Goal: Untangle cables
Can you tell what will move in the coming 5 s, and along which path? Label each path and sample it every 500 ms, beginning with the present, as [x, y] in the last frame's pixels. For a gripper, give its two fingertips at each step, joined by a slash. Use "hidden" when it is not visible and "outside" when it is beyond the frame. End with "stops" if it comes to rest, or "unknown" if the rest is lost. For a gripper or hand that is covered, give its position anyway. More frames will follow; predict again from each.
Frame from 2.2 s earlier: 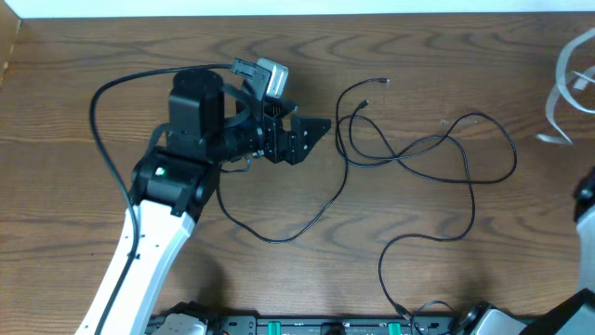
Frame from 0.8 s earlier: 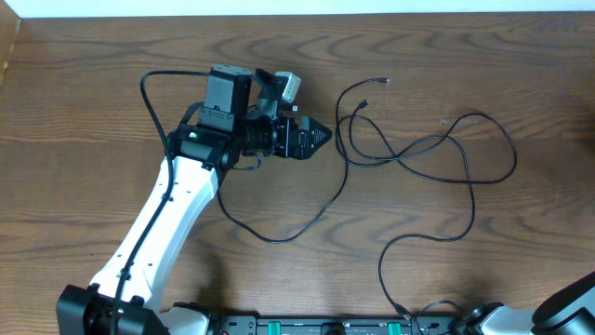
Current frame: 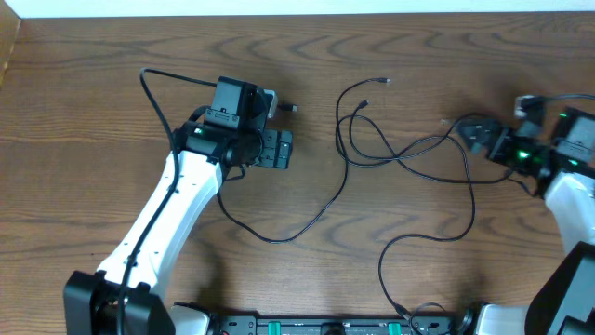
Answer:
short black USB cable: [296, 162] [296, 162] [296, 162] [297, 163] [302, 169] [306, 176] [309, 182] [313, 183] [317, 184] [321, 183] [322, 178]
robot's left gripper: [251, 142]/[290, 149] [224, 148]/[263, 156] [214, 127]/[252, 132] [234, 128]/[263, 143] [253, 139]/[254, 139] [266, 143]/[267, 145] [288, 172]/[288, 174] [299, 175]/[299, 177] [323, 189]/[322, 191] [339, 195]/[338, 197] [344, 174]/[327, 210]
robot's right gripper: [456, 126]/[484, 138] [379, 142]/[410, 147] [352, 154]/[386, 156] [352, 154]/[386, 157] [352, 154]/[387, 156] [353, 153]/[388, 156] [362, 149]/[400, 153] [371, 144]/[409, 149] [382, 137]/[420, 144] stops

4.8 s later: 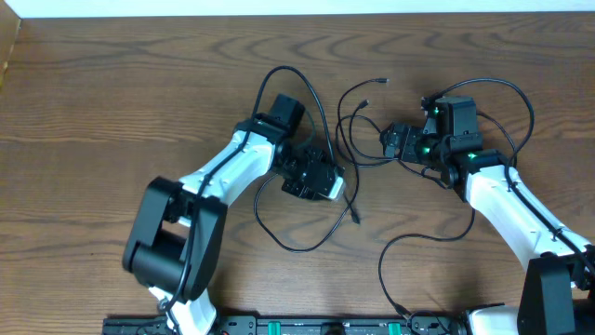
short black USB cable: [322, 179] [322, 178] [322, 178] [322, 178] [322, 178] [322, 178] [316, 166] [306, 147] [378, 95] [478, 67] [550, 78]
robot's left gripper: [342, 181]/[333, 200] [342, 177]/[325, 213] [323, 133]/[327, 175] [226, 111]/[261, 132] [197, 117]/[235, 132] stops
robot's right gripper: [383, 135]/[421, 143] [383, 135]/[420, 143] [374, 140]/[410, 145] [343, 165]/[378, 159] [342, 185]/[377, 178] [329, 182]/[357, 176] [336, 184]/[336, 184] [329, 145]/[329, 145] [378, 104]/[378, 104] [507, 72]/[507, 72] [579, 84]/[579, 84]

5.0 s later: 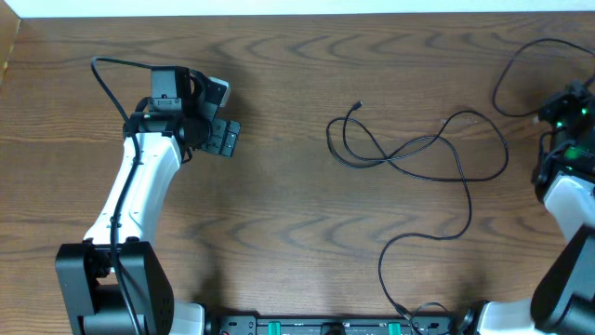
short black USB cable: [550, 78] [569, 102] [563, 126] [559, 126] stops
robot's right gripper: [579, 84]/[579, 84] outside outside outside [512, 104]/[528, 124] [429, 106]/[450, 116] [367, 127]/[393, 128] [362, 143]/[391, 132] [371, 183]/[396, 156] [392, 207]/[409, 172] [400, 227]/[410, 191]

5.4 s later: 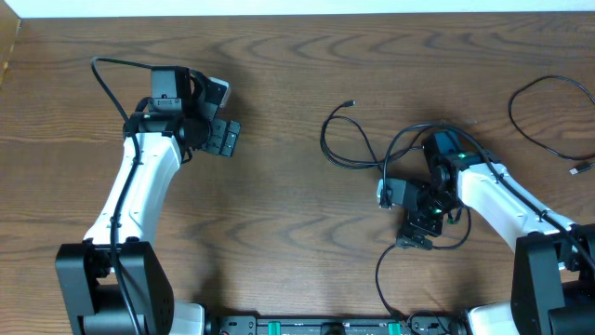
long black USB cable: [408, 181] [408, 181] [408, 181] [408, 181] [408, 181] [408, 181] [407, 177] [404, 171] [403, 164] [406, 159] [406, 156]
robot's right gripper: [398, 243]/[405, 206] [397, 250]/[403, 212] [398, 244]/[405, 205] [397, 243]/[404, 204] [394, 258]/[400, 217] [393, 255]/[399, 215] [390, 247]/[396, 208] [372, 216]/[382, 178] [382, 180]/[395, 144] [386, 172]/[396, 141] [383, 166]/[386, 159]

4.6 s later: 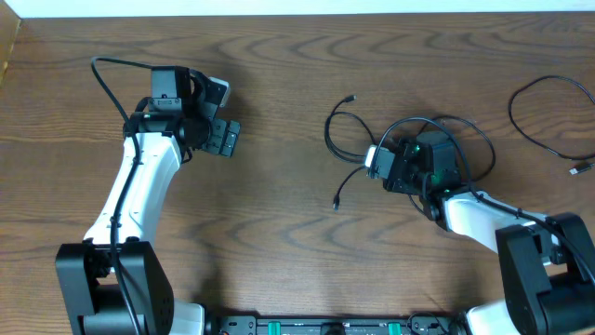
long black USB cable: [406, 158] [406, 155] [407, 155] [411, 159] [430, 151] [444, 121] [446, 90] [452, 83] stops
robot's right gripper: [385, 172]/[395, 144] [383, 165]/[384, 163] [376, 169]/[380, 161] [374, 166]/[374, 166] [408, 140]/[408, 140] [424, 95]/[424, 95] [437, 54]/[437, 54] [457, 28]/[457, 28] [442, 33]/[480, 40] [449, 47]/[499, 50] [443, 58]/[495, 58]

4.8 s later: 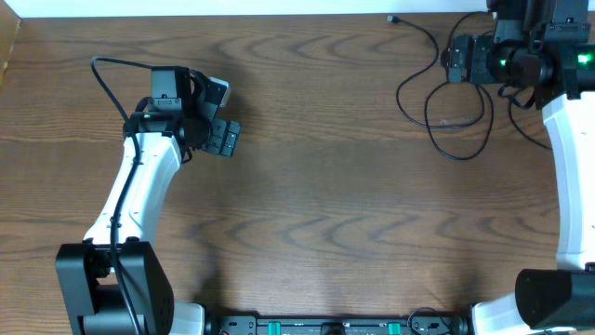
robot's left gripper: [199, 122]/[236, 136] [199, 122]/[236, 136] [199, 122]/[236, 136] [197, 122]/[234, 136] [200, 133]/[236, 147] [218, 93]/[256, 113] [228, 88]/[268, 112] [219, 123]/[262, 146] [216, 157]/[258, 179] [212, 174]/[253, 196] [210, 185]/[250, 206]

